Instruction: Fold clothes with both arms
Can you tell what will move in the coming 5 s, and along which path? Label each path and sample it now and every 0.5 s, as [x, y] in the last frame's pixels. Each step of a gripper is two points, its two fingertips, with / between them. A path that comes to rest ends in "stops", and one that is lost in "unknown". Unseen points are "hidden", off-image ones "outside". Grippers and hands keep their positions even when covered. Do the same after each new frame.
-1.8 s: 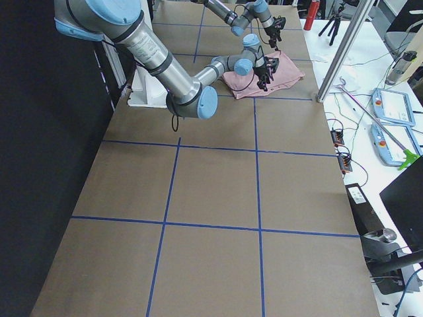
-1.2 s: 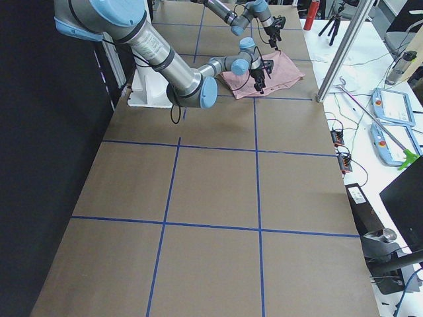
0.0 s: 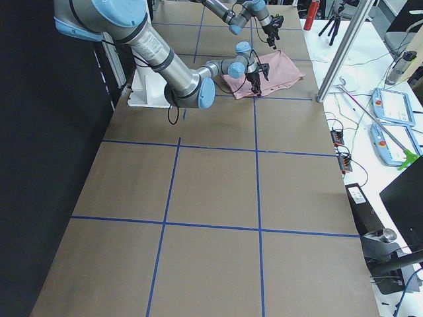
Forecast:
pink cloth garment: [264, 76] [257, 82] [251, 88] [244, 94] stops
robot's left gripper: [278, 42]/[275, 50] [278, 42]/[275, 50] [278, 42]/[275, 50] [279, 42]/[275, 50] [278, 42]/[275, 50] [264, 48]/[261, 54] [230, 61]/[229, 65] [205, 67]/[205, 71] [202, 73]/[202, 76] stops
robot's right gripper: [259, 94]/[259, 97] [259, 93]/[259, 93] [249, 99]/[249, 99] [224, 108]/[224, 108] [219, 107]/[218, 110] [212, 101]/[211, 112] stops

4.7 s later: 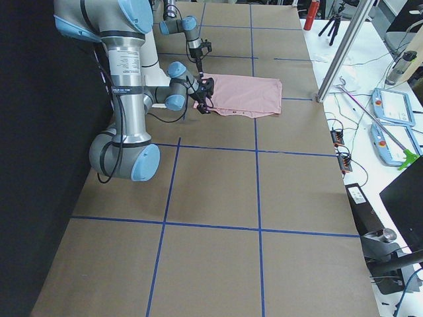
robot's right gripper: [211, 99]/[210, 113] [211, 99]/[210, 113] [211, 99]/[210, 113] [211, 99]/[210, 113] [211, 99]/[210, 113] [211, 99]/[210, 113] [210, 100]/[210, 113] [211, 100]/[209, 114] [211, 93]/[206, 104] [208, 94]/[202, 103] [207, 93]/[202, 102]

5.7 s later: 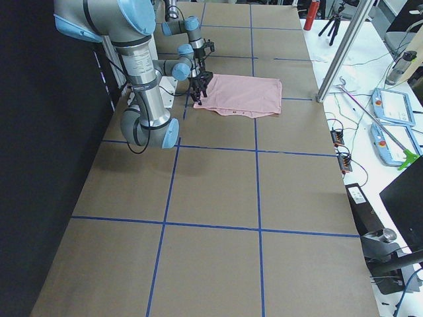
pink cloth garment: [241, 95] [241, 95] [241, 95] [241, 95] [241, 95] [240, 95] [234, 93] [228, 91] [219, 89] [220, 90] [224, 93]
robot's left gripper: [206, 76]/[206, 77] [206, 76]/[206, 77] [206, 76]/[206, 77] [206, 76]/[206, 76] [205, 76]/[205, 77] [205, 77]/[205, 77] [205, 75]/[205, 75] [198, 60]/[198, 60] [192, 45]/[192, 46] [204, 49]/[204, 50] [218, 53]/[218, 53]
robot's right gripper: [205, 98]/[201, 105] [203, 99]/[199, 106] [203, 100]/[199, 106] [203, 101]/[199, 105] [203, 100]/[200, 104] [203, 102]/[202, 102] [203, 99]/[203, 99] [197, 86]/[197, 86] [190, 79]/[190, 79] [201, 79]/[201, 80] [220, 83]/[219, 84]

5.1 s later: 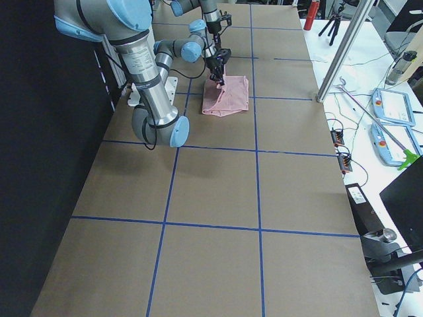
robot's left gripper: [221, 55]/[221, 55] [230, 62]/[230, 62] [239, 68]/[239, 68] [256, 64]/[255, 68] [256, 56]/[254, 63] [251, 41]/[247, 48] [255, 17]/[250, 24] [251, 6]/[248, 13] outside/[242, 2] outside outside
robot's right gripper: [223, 85]/[222, 85] [232, 89]/[232, 89] [240, 94]/[240, 95] [256, 96]/[254, 102] [257, 91]/[257, 101] [254, 98]/[256, 110] [249, 120]/[253, 134] [236, 157]/[236, 175] [229, 179]/[226, 199] [222, 197]/[219, 219] [220, 201]/[217, 224]

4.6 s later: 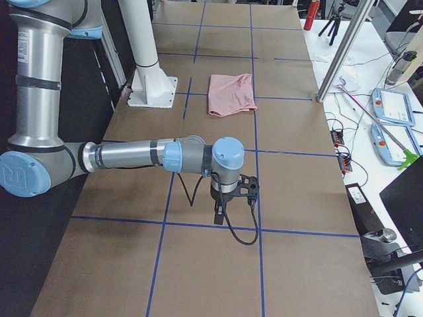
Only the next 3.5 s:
robot's right gripper: [221, 198]/[219, 221] [220, 201]/[217, 224] [219, 203]/[215, 226] [218, 206]/[214, 229] stops

